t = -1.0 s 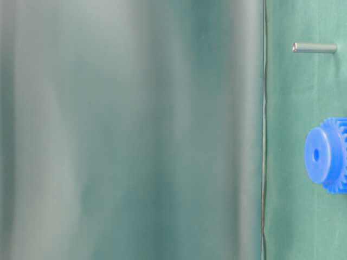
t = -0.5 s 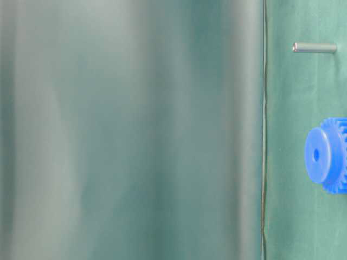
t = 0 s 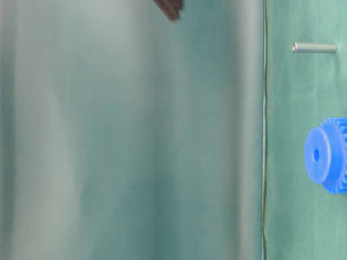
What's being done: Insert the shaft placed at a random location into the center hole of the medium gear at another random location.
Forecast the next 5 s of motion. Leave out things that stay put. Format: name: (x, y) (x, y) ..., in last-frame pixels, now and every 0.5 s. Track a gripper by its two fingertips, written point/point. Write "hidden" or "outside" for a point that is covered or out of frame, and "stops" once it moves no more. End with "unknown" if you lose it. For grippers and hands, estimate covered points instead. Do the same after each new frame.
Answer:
silver metal shaft: (314, 48) (314, 48) (314, 48) (314, 48) (302, 50) (281, 53) (263, 56) (263, 66) (266, 116) (262, 154) (266, 158)
black robot gripper: (180, 8)/(174, 19) (261, 42)/(245, 43) (277, 47)/(264, 47) (292, 51)/(283, 51) (286, 55)/(279, 53) (264, 58)/(259, 56) (246, 61)/(243, 58) (245, 72)/(242, 69) (245, 121)/(242, 118) (240, 160)/(237, 156) (243, 164)/(240, 161)

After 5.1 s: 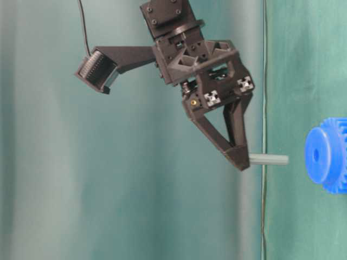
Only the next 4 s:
silver metal shaft: (266, 159) (285, 157) (302, 155) (312, 156) (325, 157) stops
black robot gripper: (244, 165)/(241, 162) (266, 164)/(263, 160) (285, 163)/(282, 159) (295, 163)/(292, 160) (310, 164)/(306, 161) (312, 164)/(307, 161) (312, 164)/(304, 160) (288, 161)/(277, 155) (263, 158)/(250, 150)

